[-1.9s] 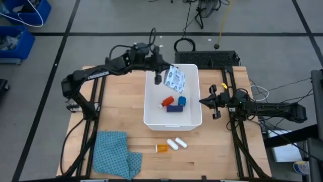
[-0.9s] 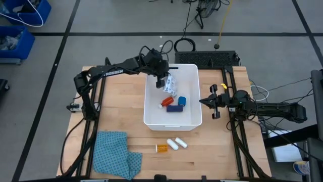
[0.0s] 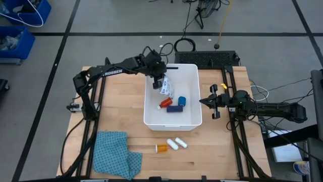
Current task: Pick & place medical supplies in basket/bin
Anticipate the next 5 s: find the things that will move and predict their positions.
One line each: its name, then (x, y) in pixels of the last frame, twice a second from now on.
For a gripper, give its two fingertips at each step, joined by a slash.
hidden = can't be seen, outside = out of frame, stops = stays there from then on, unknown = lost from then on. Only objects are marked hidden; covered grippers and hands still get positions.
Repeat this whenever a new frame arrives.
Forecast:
robot's left gripper: (164, 78)/(164, 78) (163, 76)/(163, 82) (162, 74)/(162, 79) (148, 79)/(148, 79) (141, 89)/(141, 89) (136, 92)/(136, 92) stops
robot's right gripper: (200, 100)/(200, 100) (200, 100)/(200, 100) (200, 100)/(200, 100) (200, 100)/(200, 100) (199, 100)/(199, 100) (199, 101)/(199, 101) (199, 101)/(199, 101) (203, 99)/(203, 99) (199, 109)/(199, 109) (194, 133)/(194, 133) (191, 145)/(191, 145)

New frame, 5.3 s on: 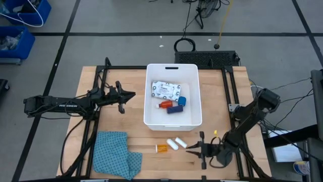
white gauze roll: (181, 143) (181, 143) (181, 143) (181, 143) (181, 143) (182, 143) (184, 143) (195, 139) (206, 129) (210, 114) (212, 108)
robot's right gripper: (186, 151)/(186, 149) (183, 154)/(184, 145) (184, 152)/(185, 144) (181, 149)/(183, 141) (181, 148)/(183, 140) (181, 147)/(182, 144) (183, 145)/(183, 143) (197, 142)/(197, 139) (206, 130)/(206, 128) (210, 116)/(210, 114) (211, 110)/(211, 108)

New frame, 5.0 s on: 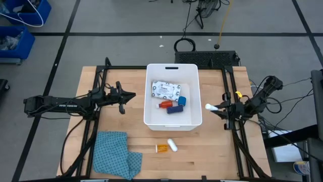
white gauze roll: (212, 108) (205, 101) (194, 96) (178, 93) hidden hidden (173, 106) stops
robot's right gripper: (211, 110)/(211, 108) (209, 106)/(209, 104) (193, 94)/(194, 91) (176, 90)/(176, 89) (172, 97)/(172, 96) (174, 105)/(173, 103) (176, 106)/(175, 105) (175, 107)/(174, 103) (173, 106)/(172, 99) (173, 97)/(172, 96) (182, 99)/(182, 99)

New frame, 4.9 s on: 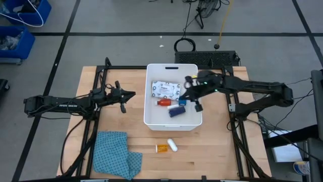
robot's left gripper: (136, 92)/(136, 94) (136, 93)/(136, 94) (136, 92)/(136, 94) (136, 94)/(136, 95) (136, 113)/(136, 114) (146, 130)/(146, 132) (159, 145)/(158, 153) (160, 146)/(160, 158) (161, 144)/(161, 155) (161, 148)/(160, 155) (161, 147)/(159, 155)
robot's right gripper: (179, 99)/(179, 99) (194, 100)/(194, 100) (197, 104)/(197, 104) (200, 106)/(200, 106) stops

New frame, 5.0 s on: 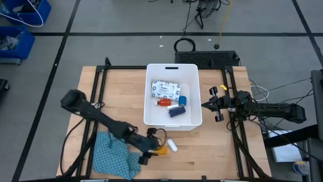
orange pill bottle: (160, 150) (143, 121) (128, 90) (132, 94) (132, 91) (144, 86) (165, 82) (171, 97) (172, 105) (178, 102) (177, 114)
robot's left gripper: (161, 147)/(159, 155) (145, 117)/(144, 126) (130, 86)/(131, 95) (135, 91)/(135, 100) (136, 92)/(136, 100) (134, 77)/(135, 85) (165, 80)/(164, 88) (174, 99)/(172, 105) (172, 106)/(170, 112) (176, 100)/(175, 107) (175, 113)/(173, 118)

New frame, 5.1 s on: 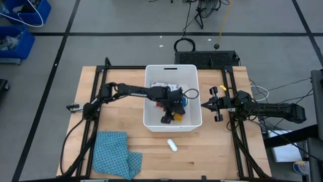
orange pill bottle: (177, 117) (177, 119) (175, 123) (174, 120) (164, 124) (167, 122) stops
robot's left gripper: (175, 114)/(173, 120) (174, 117)/(171, 123) (173, 119)/(170, 126) (177, 106)/(173, 116) (163, 89)/(161, 98) (146, 98)/(146, 98) (144, 102)/(144, 102) stops
robot's right gripper: (201, 106)/(201, 106) (200, 106)/(200, 106) (200, 106)/(200, 106) (200, 106)/(200, 106) (200, 107)/(200, 107) (200, 105)/(200, 105) (200, 102)/(200, 102) (202, 104)/(202, 104) (203, 101)/(203, 101) (202, 111)/(202, 111) (191, 144)/(191, 144)

